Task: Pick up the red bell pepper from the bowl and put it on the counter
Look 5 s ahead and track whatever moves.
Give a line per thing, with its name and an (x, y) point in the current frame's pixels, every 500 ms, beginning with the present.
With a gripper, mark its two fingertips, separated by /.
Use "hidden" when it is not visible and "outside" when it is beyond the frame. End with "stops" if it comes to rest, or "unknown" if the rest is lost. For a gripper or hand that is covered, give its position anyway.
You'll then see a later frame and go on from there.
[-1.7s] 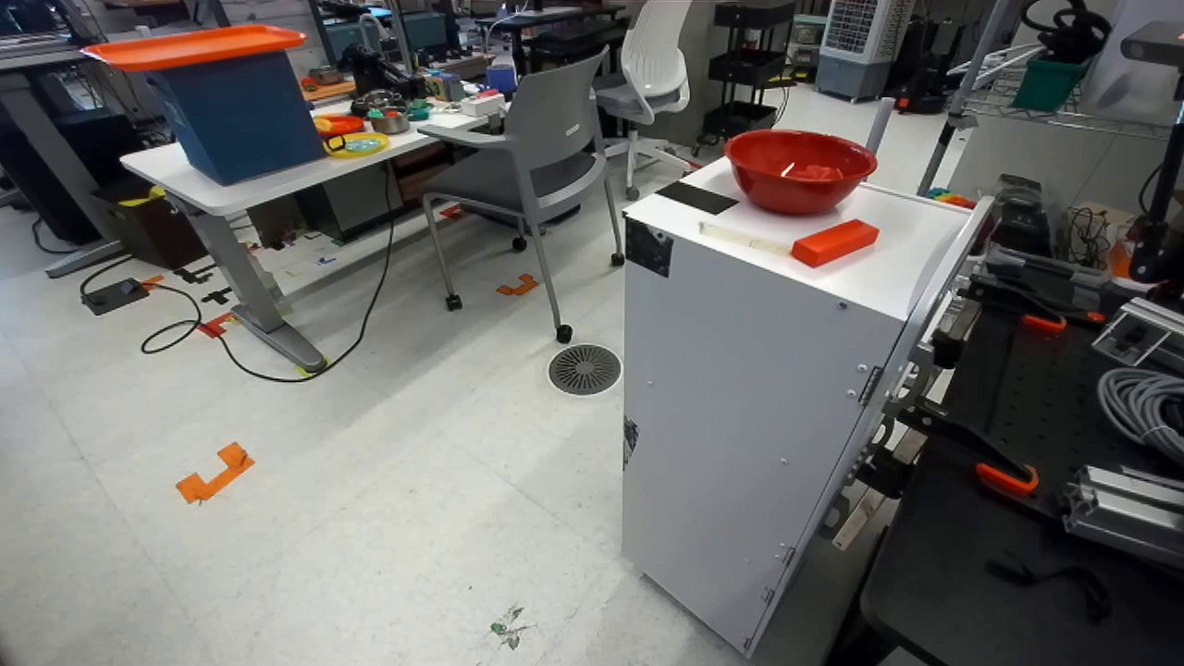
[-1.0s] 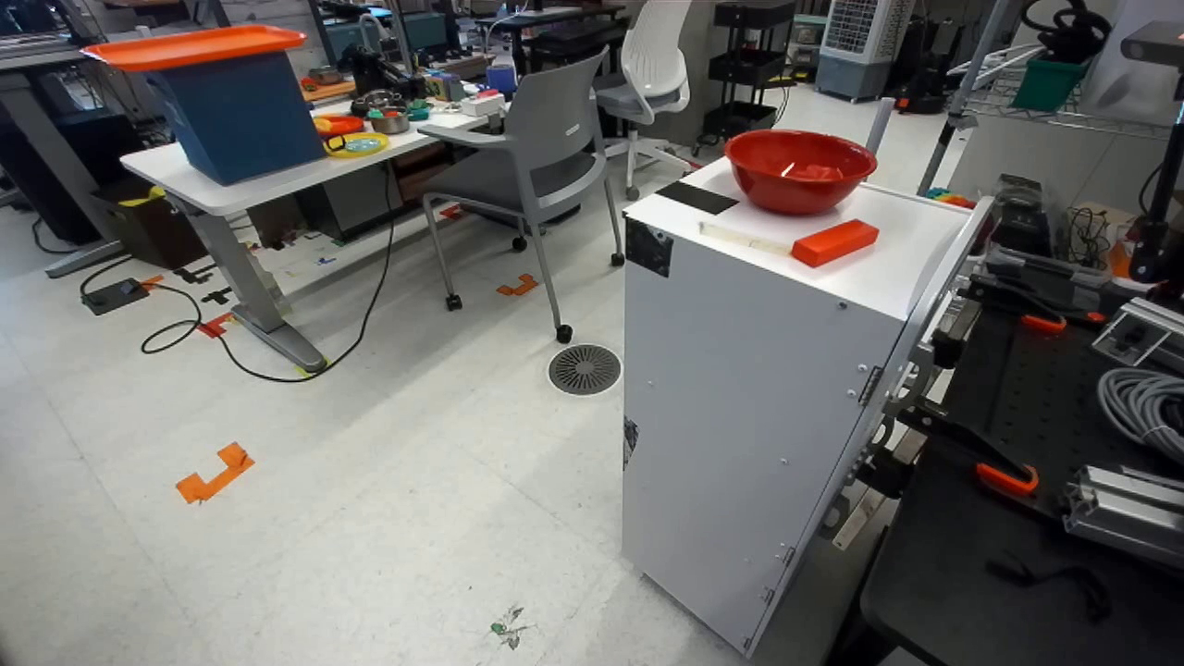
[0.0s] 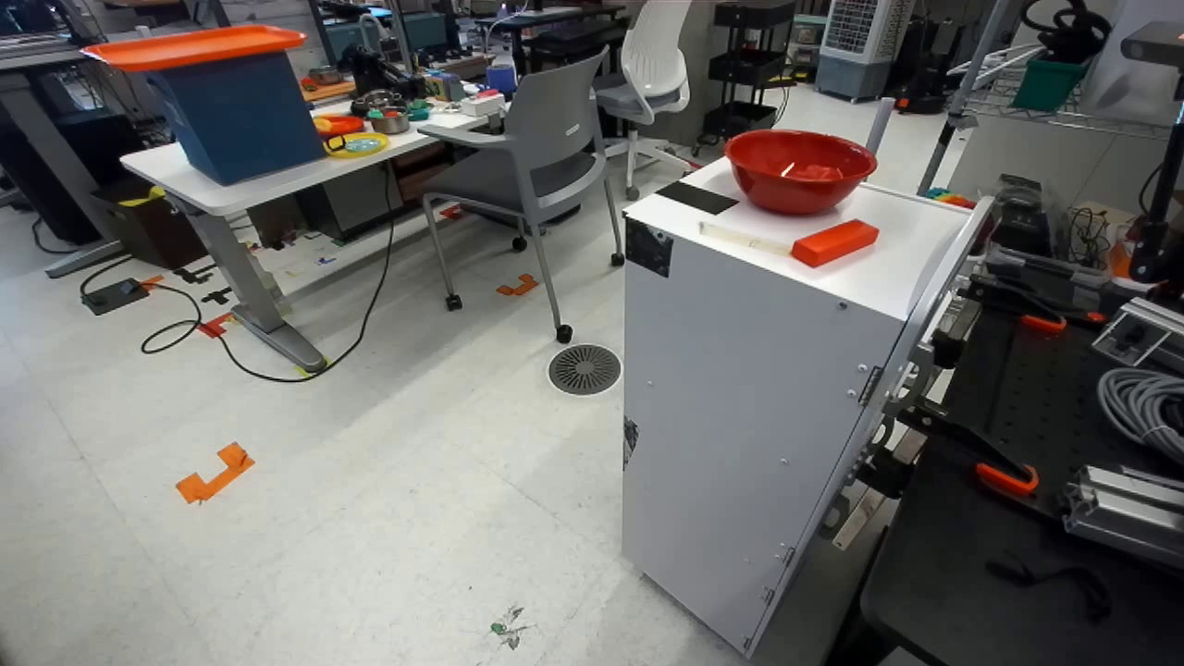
gripper: outside outside outside outside outside (1151, 70)/(1061, 87) (1120, 48)/(1051, 73) (1120, 10)/(1078, 31) outside/(1092, 9) stops

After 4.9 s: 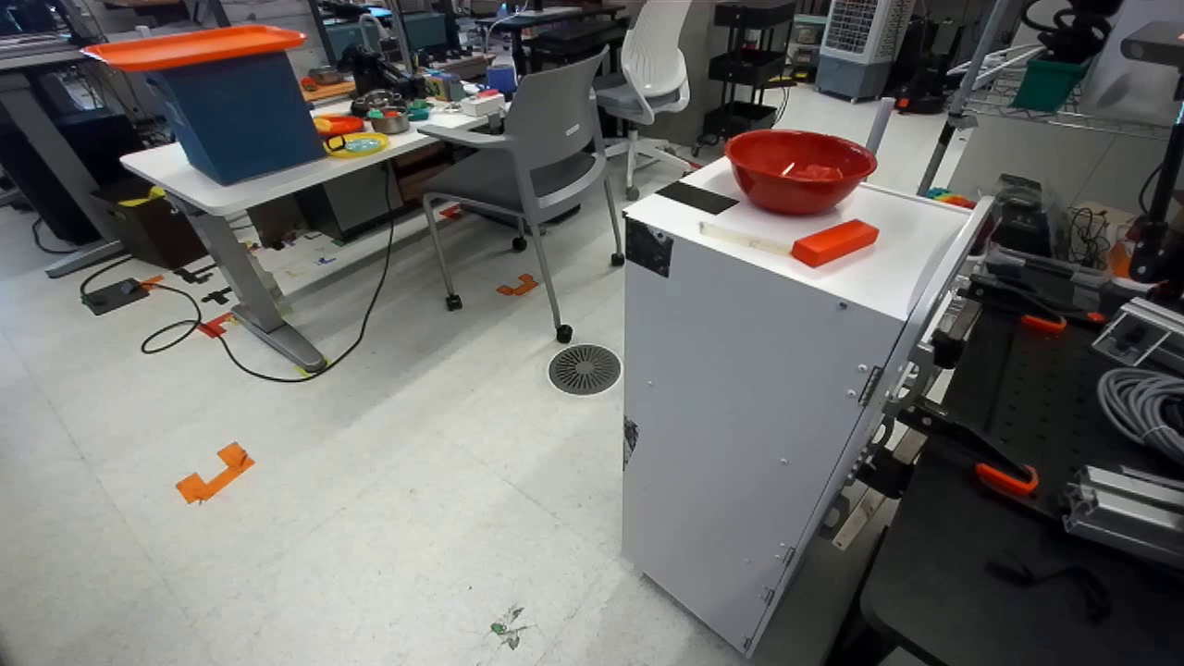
gripper: outside/(1093, 13) (1127, 25)/(1064, 47) (1048, 63)/(987, 101) (972, 64)/(917, 98) (950, 61)/(889, 83) (957, 68)/(896, 93) (958, 106)/(897, 137) (943, 151)/(888, 189) (928, 160)/(869, 198) (914, 166)/(848, 201) (907, 164)/(843, 200)

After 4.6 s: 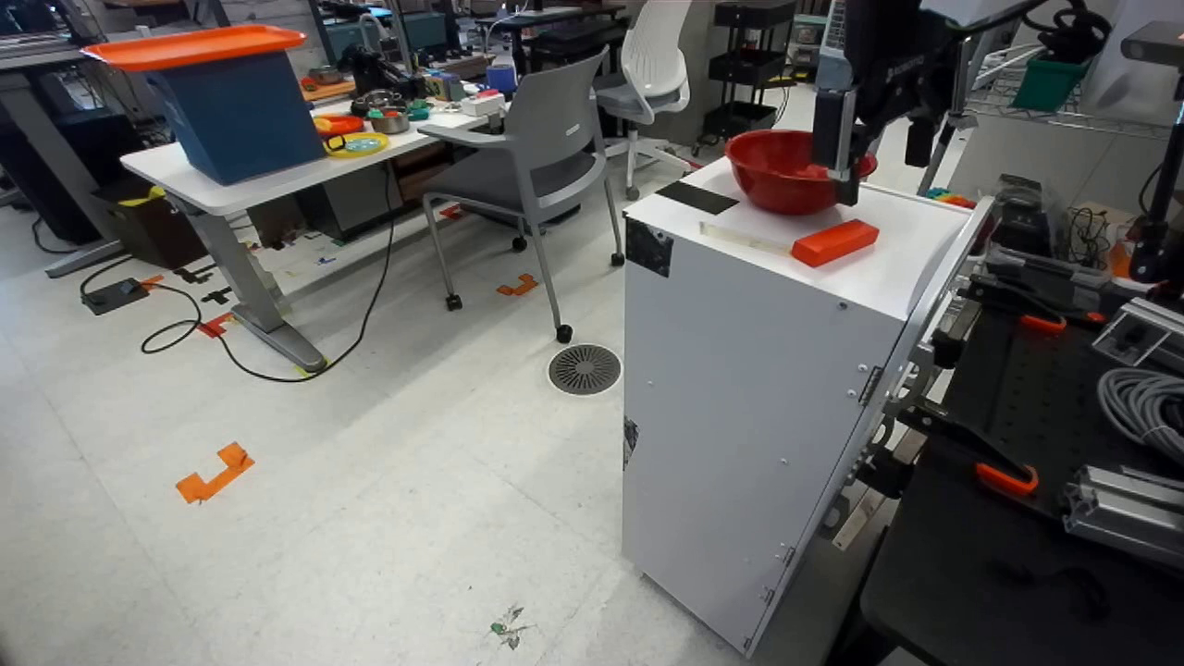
gripper: (912, 166)/(847, 201) (904, 164)/(841, 200) (872, 164)/(814, 201) (872, 147)/(813, 181) (899, 89)/(834, 114) (905, 96)/(840, 121) (886, 107)/(822, 133) (865, 121)/(794, 142) (845, 146)/(772, 160) (845, 172)/(773, 188) (841, 189)/(785, 203)

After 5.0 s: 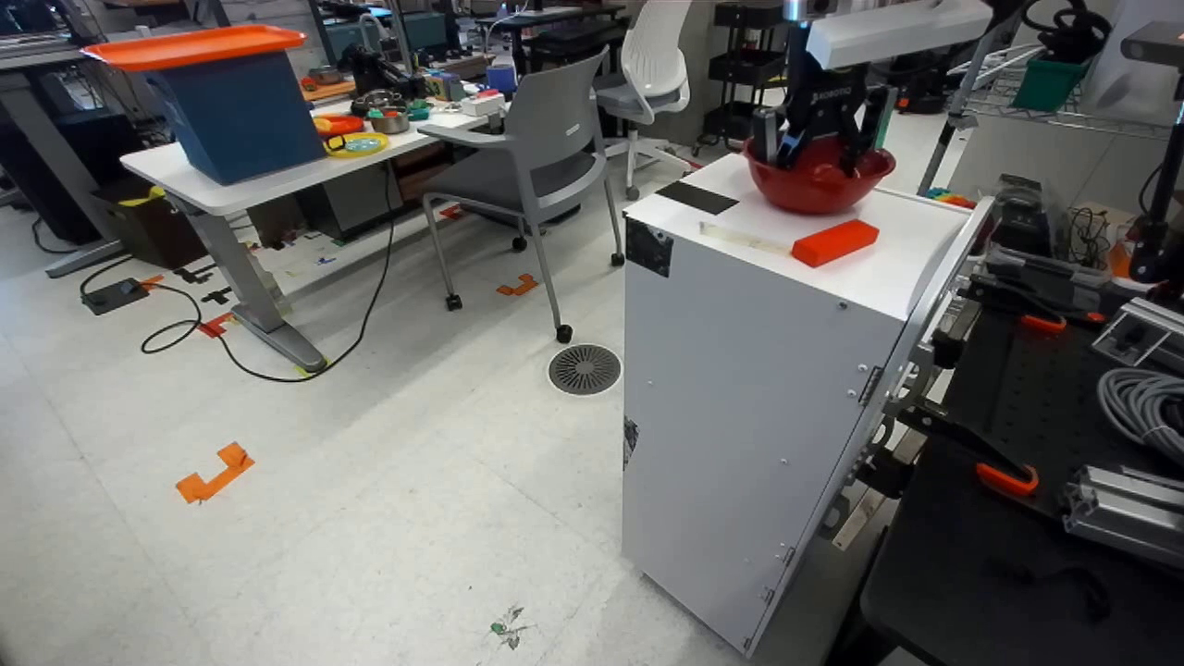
red bell pepper: (821, 181) (816, 176) (812, 163) (822, 129) (837, 112) (844, 116) (847, 111) (871, 81) (904, 43) (937, 4) (972, 0)
red bowl: (818, 174) (823, 173) (826, 170) (819, 159) (797, 171) (784, 184) stops
gripper: (841, 189)/(785, 203) (825, 193)/(793, 200) (823, 186)/(791, 194) (824, 143)/(790, 150) (843, 122)/(809, 130) (851, 127)/(817, 135) (852, 126)/(818, 134) (864, 103)/(830, 111) (892, 59)/(856, 66) (945, 7)/(905, 12) outside/(937, 1)

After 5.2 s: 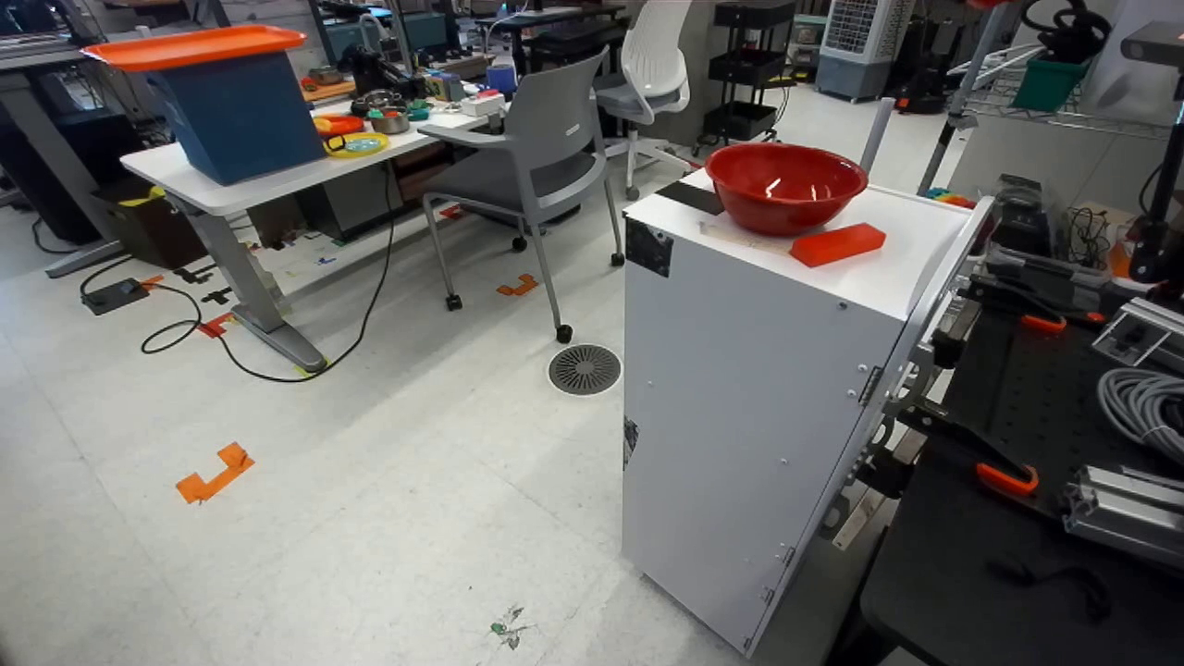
red bell pepper: (986, 0) (999, 22) (1013, 44) (1011, 71) (951, 118) (917, 125) (886, 142) (880, 161) (902, 191) (937, 217) (917, 218)
gripper: outside (1051, 19)/(1006, 21) (1064, 62)/(1018, 64) (1017, 86)/(975, 93) (960, 128)/(921, 137) (920, 136)/(883, 142) (895, 157)/(857, 159) (893, 172)/(855, 174) (906, 172)/(846, 177) (921, 162)/(839, 170) (920, 159)/(840, 168)

